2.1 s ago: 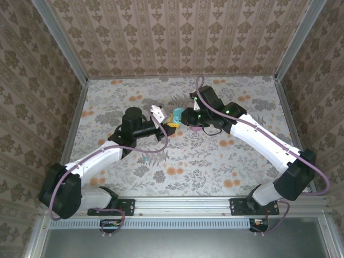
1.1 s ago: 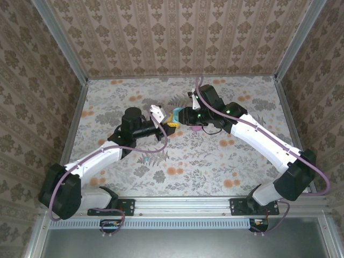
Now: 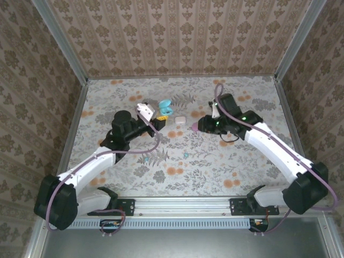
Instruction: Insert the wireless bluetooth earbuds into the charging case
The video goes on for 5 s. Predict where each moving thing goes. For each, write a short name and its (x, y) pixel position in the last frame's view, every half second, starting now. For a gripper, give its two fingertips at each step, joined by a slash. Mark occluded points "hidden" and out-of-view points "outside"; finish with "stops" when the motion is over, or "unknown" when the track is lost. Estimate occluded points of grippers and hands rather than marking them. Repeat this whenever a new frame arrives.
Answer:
light blue charging case: (166, 108) (151, 105) (148, 106) (147, 105) (147, 106) (147, 106) (147, 106) (149, 107) (156, 111) (171, 118) (175, 120)
robot's left gripper: (162, 111)/(167, 116) (147, 109)/(153, 113) (145, 110)/(151, 114) (143, 110)/(149, 113) (144, 110)/(150, 114) (144, 110)/(150, 114) (144, 110)/(150, 114) (145, 111)/(151, 115) (153, 115)/(158, 119) (170, 122)/(172, 127) (173, 124)/(175, 130)
robot's right gripper: (199, 127)/(205, 127) (185, 157)/(190, 156) (178, 157)/(184, 157) (185, 154)/(191, 154) (188, 150)/(193, 150) (186, 151)/(192, 151) (185, 151)/(190, 151) (185, 150)/(189, 150) (186, 141)/(190, 140) (182, 125)/(186, 123) (182, 124)/(186, 122)

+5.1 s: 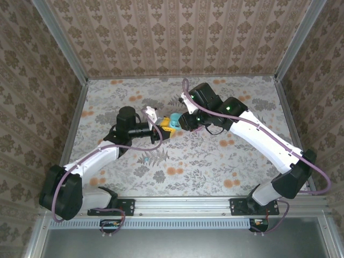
light blue charging case: (176, 120) (176, 120) (176, 120) (176, 119) (177, 116) (178, 114) (170, 109) (161, 105) (150, 102) (137, 108) (132, 113)
light blue earbud: hidden hidden hidden hidden hidden hidden hidden hidden (149, 107) (135, 113) (131, 118)
robot's left gripper: (173, 124)/(175, 130) (174, 123)/(176, 129) (174, 123)/(176, 129) (174, 122)/(176, 129) (175, 119)/(176, 125) (176, 117)/(177, 124) (175, 116)/(177, 122) (174, 114)/(176, 120) (147, 104)/(152, 110) (131, 113)/(138, 119) (129, 116)/(136, 122)
robot's right gripper: (181, 123)/(185, 121) (181, 124)/(185, 122) (180, 124)/(184, 121) (179, 124)/(184, 120) (180, 121)/(184, 117) (179, 122)/(184, 117) (181, 118)/(187, 114) (184, 114)/(190, 111) (178, 129)/(183, 129) (152, 148)/(157, 147) (145, 157)/(149, 157)

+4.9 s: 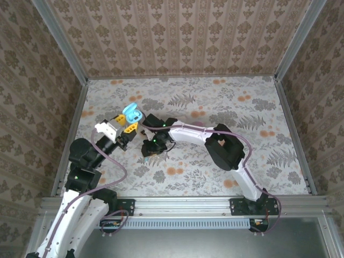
light blue charging case: (132, 113) (132, 113) (133, 113) (136, 112) (139, 111) stops
light blue earbud: (131, 118) (131, 118) (131, 118) (134, 117) (138, 116) stops
light blue earbud: (146, 159) hidden hidden hidden hidden hidden hidden hidden (181, 159) stops
robot's left gripper: (129, 116)/(136, 122) (130, 117)/(136, 122) (130, 117)/(136, 122) (133, 116)/(139, 122) (136, 115)/(142, 120) stops
robot's right gripper: (145, 156)/(150, 155) (144, 160)/(150, 159) (145, 160)/(150, 158) (180, 164)/(184, 161) (184, 163)/(190, 159) (178, 161)/(185, 160) (181, 164)/(188, 164) (181, 162)/(187, 162) (180, 159)/(185, 159) stops

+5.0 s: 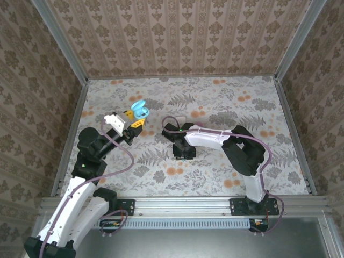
light blue charging case: (140, 110) (141, 109) (145, 110) (160, 112) (158, 108) (138, 103) (131, 103) (132, 104) (141, 106) (172, 113) (180, 121)
light blue earbud: (139, 114) (139, 113) (144, 114) (158, 115) (156, 112) (137, 107) (131, 107) (132, 109) (140, 110) (169, 116) hidden
light blue earbud: (182, 158) (184, 160) (184, 157) (185, 147) (173, 143) (168, 141) (168, 141) hidden hidden (188, 114) hidden
robot's left gripper: (137, 113)/(143, 118) (138, 113)/(144, 118) (140, 113)/(145, 118) (155, 115)/(160, 120) (154, 111)/(159, 115) (133, 108)/(139, 111) (128, 108)/(135, 111) (129, 109)/(136, 112) (138, 111)/(144, 115) (169, 117)/(171, 122) (178, 126)/(178, 131)
robot's right gripper: (182, 158)/(187, 158) (183, 158)/(187, 158) (183, 158)/(187, 158) (184, 126)/(188, 127) (185, 128)/(190, 129) (164, 136)/(169, 136) (165, 137)/(171, 137) (167, 140)/(171, 140) (176, 139)/(179, 139) (189, 116)/(192, 113) (180, 129)/(182, 123)

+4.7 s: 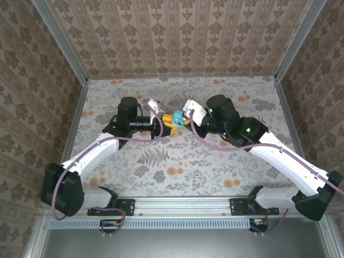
robot's left gripper: (176, 122)/(177, 127) (178, 127)/(178, 133) (178, 130)/(177, 136) (177, 127)/(178, 133) (175, 123)/(176, 128) (175, 121)/(176, 126) (176, 121)/(177, 127) (176, 121)/(177, 127) (175, 121)/(177, 127) (175, 120)/(177, 126) (174, 118)/(176, 124)
robot's right gripper: (185, 121)/(188, 117) (179, 130)/(179, 124) (180, 130)/(179, 125) (178, 131)/(178, 125) (193, 113)/(200, 107) (185, 119)/(192, 120) (182, 116)/(187, 118) (182, 117)/(186, 118) stops

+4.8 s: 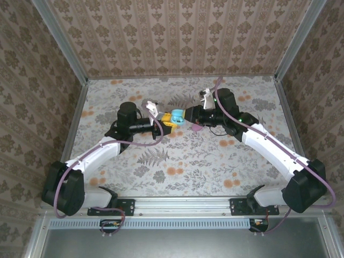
light blue charging case: (177, 117) (178, 115) (178, 113) (178, 112) (178, 112) (178, 111) (178, 109) stops
light blue earbud: (175, 120) hidden hidden hidden hidden hidden hidden hidden hidden (176, 112) (176, 112)
light blue earbud: (180, 120) hidden hidden hidden hidden hidden hidden hidden hidden (182, 112) (181, 112)
robot's left gripper: (175, 119)/(176, 125) (176, 117)/(178, 123) (176, 115)/(179, 121) (176, 115)/(179, 120) (174, 115)/(178, 120) (175, 114)/(179, 119) (175, 113)/(179, 118) stops
robot's right gripper: (183, 115)/(185, 116) (178, 115)/(181, 116) (176, 114)/(179, 115) (173, 112)/(176, 114) (173, 113)/(177, 115) (174, 111)/(178, 114) (177, 112)/(182, 115) (184, 103)/(190, 105) (181, 101)/(186, 102) (181, 104)/(187, 105) (179, 105)/(184, 106)

